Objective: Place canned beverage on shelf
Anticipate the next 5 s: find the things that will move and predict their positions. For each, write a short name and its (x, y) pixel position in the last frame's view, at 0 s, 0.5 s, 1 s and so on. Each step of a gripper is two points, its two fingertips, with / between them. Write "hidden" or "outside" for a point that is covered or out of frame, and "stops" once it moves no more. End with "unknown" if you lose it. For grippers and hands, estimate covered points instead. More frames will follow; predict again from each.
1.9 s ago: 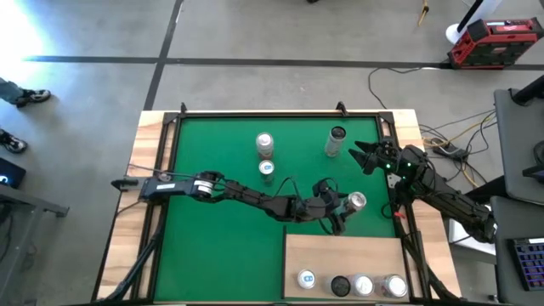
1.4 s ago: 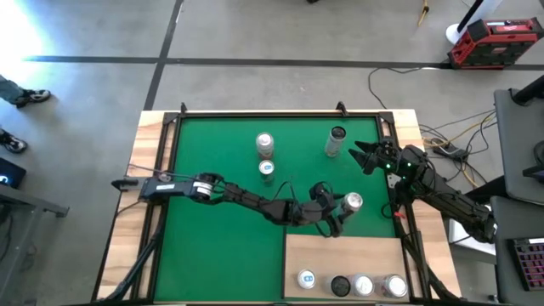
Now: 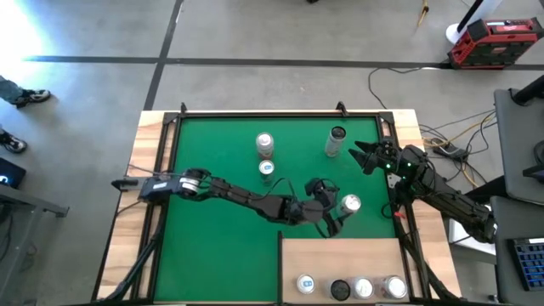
robot's left gripper: (341, 190)/(352, 212) (314, 170)/(326, 191) (267, 168)/(285, 182) (260, 166)/(280, 176) (258, 166)/(279, 174) (257, 166)/(278, 174) (258, 168)/(278, 176) (259, 167)/(275, 174) (263, 168)/(275, 173) (274, 178)/(287, 183) (276, 195)/(288, 200)

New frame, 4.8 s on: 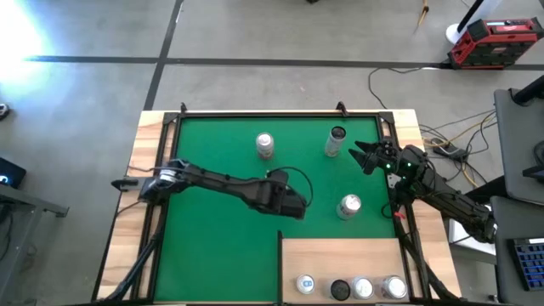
robot's left gripper: (275, 187)/(288, 192) (279, 206)/(292, 209) (276, 204)/(289, 209) (272, 203)/(285, 208) (271, 203)/(286, 209) (268, 207)/(290, 212) (264, 208)/(287, 212) (265, 203)/(287, 205) (269, 205)/(285, 206) (270, 207)/(283, 208) (277, 209)/(290, 211)

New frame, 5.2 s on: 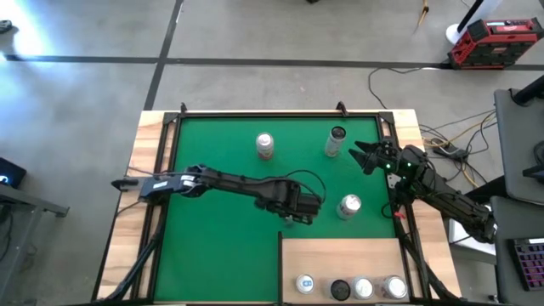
slim green can: (288, 215) hidden hidden hidden hidden (324, 213) stops
robot's left gripper: (282, 209)/(294, 213) (295, 206)/(305, 216) (308, 206)/(317, 217) (311, 208)/(320, 220) (317, 209)/(325, 220) (322, 209)/(331, 220) (319, 209)/(332, 223) (324, 206)/(338, 222) (326, 204)/(341, 220) (309, 183)/(325, 199) (265, 157)/(283, 164)

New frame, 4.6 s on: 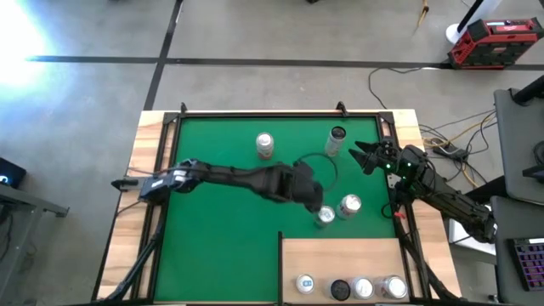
silver can with orange-red base: (265, 146) (265, 146) (265, 146) (265, 146) (265, 146) (266, 146) (269, 147) (276, 157) (282, 176) (282, 194) (284, 205)
robot's left gripper: (298, 177)/(315, 191) (263, 153)/(282, 160) (259, 150)/(278, 153) (257, 145)/(278, 146) (257, 148)/(278, 147) (259, 150)/(277, 147) (260, 147)/(274, 145) (269, 155)/(283, 156) (276, 176)/(290, 178) (273, 194)/(288, 198) (274, 204)/(289, 210)

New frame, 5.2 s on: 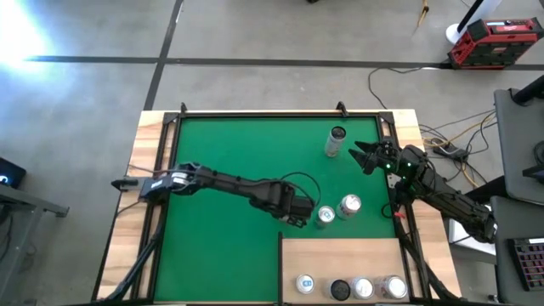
robot's left gripper: (276, 207)/(290, 214) (277, 207)/(291, 215) (277, 208)/(294, 217) (276, 205)/(296, 217) (281, 196)/(299, 212) (276, 179)/(292, 195) (247, 167)/(263, 181) (241, 166)/(251, 179) (245, 160)/(253, 177) (242, 161)/(250, 179) (228, 156)/(234, 175)

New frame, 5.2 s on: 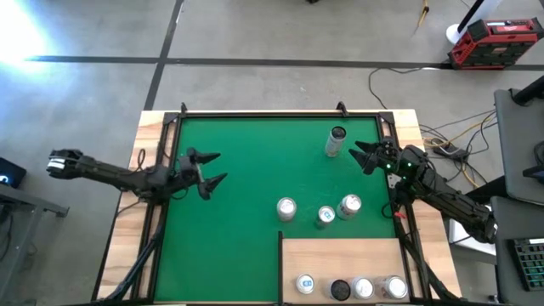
robot's left gripper: (222, 155)/(228, 173) (215, 154)/(222, 173) (212, 157)/(219, 176) stops
robot's right gripper: (349, 150)/(355, 143) (349, 150)/(355, 143) (349, 150)/(355, 143) (349, 150)/(355, 143) (349, 150)/(355, 143) (349, 150)/(355, 143) (349, 150)/(352, 147) (349, 148)/(353, 145) (348, 143)/(354, 141) (348, 161)/(364, 166) (353, 168)/(371, 174)

